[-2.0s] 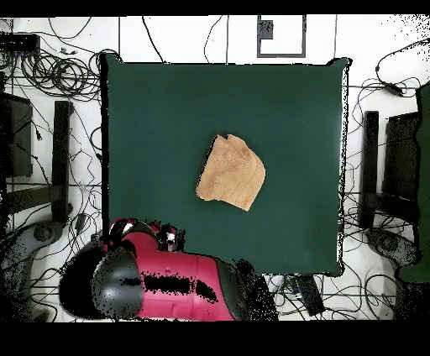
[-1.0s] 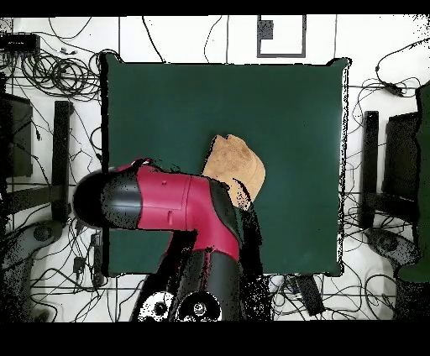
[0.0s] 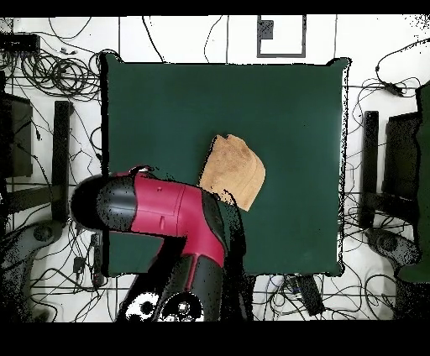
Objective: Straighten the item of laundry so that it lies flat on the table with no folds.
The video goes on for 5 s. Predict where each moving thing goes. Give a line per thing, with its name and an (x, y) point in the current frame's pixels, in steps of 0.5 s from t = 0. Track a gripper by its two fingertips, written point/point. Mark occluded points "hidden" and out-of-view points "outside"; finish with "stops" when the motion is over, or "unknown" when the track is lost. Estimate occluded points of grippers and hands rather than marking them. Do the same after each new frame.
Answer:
gripper: (168, 183)/(168, 183) (162, 181)/(164, 183) (151, 177)/(161, 188) (136, 172)/(145, 185) (121, 171)/(126, 187) (125, 168)/(129, 185) (154, 162)/(156, 178) (188, 155)/(189, 171) (201, 157)/(202, 173) (199, 161)/(201, 176) (201, 165)/(203, 180)

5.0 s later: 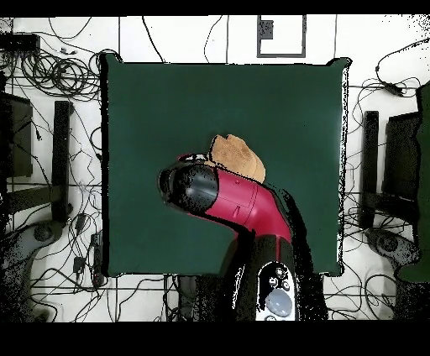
gripper: (200, 164)/(202, 179) (213, 166)/(215, 181) (228, 164)/(231, 179) (225, 162)/(229, 177) (206, 150)/(211, 163) (201, 144)/(206, 158) (213, 142)/(217, 156) (218, 137)/(223, 151) (221, 131)/(227, 145) (222, 129)/(228, 142) (218, 133)/(224, 146)

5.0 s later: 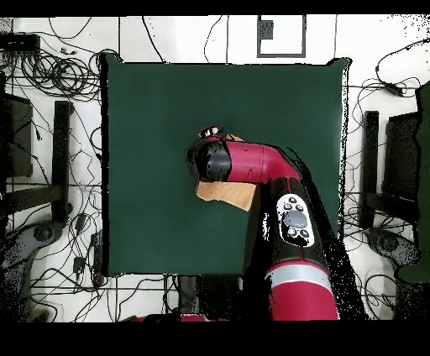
gripper: (218, 133)/(224, 146) (214, 135)/(220, 147) (213, 138)/(220, 149) (215, 145)/(222, 157) (231, 151)/(239, 163) (233, 148)/(241, 160) (228, 145)/(236, 157) (219, 150)/(227, 161) (211, 171)/(219, 182) (217, 183)/(226, 195) (228, 182)/(236, 194)

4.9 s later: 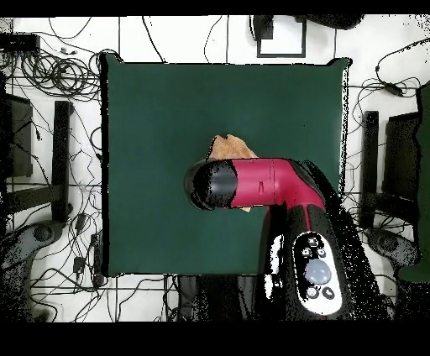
gripper: (228, 182)/(236, 194) (220, 168)/(229, 180) (208, 161)/(215, 173) (225, 169)/(229, 182) (227, 179)/(230, 192) (221, 176)/(225, 190) (205, 174)/(210, 187) (209, 160)/(215, 173) (219, 149)/(224, 162) (222, 145)/(227, 159) (217, 154)/(223, 166)

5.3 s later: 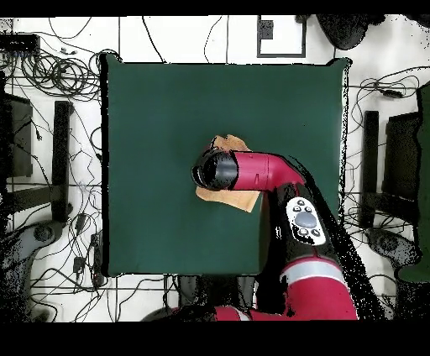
gripper: (218, 158)/(225, 169) (215, 156)/(222, 167) (211, 157)/(217, 168) (210, 158)/(216, 169) (210, 159)/(216, 169) (213, 164)/(213, 164) (213, 165)/(213, 165) (216, 163)/(216, 163) (222, 158)/(222, 158) (222, 152)/(224, 156) (220, 147)/(228, 160)

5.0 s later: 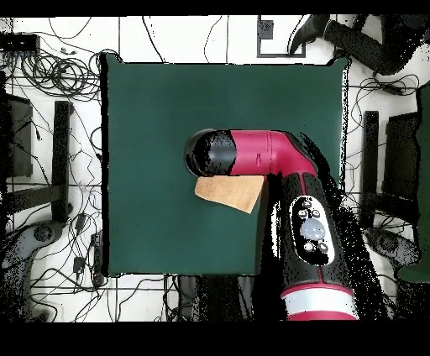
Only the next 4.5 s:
gripper: (220, 147)/(228, 160) (222, 146)/(230, 159) (221, 148)/(228, 161) (231, 140)/(239, 153) (235, 125)/(247, 134) (217, 118)/(231, 122) (199, 116)/(213, 115) (186, 123)/(199, 118) (191, 117)/(205, 110) (199, 101)/(216, 92)

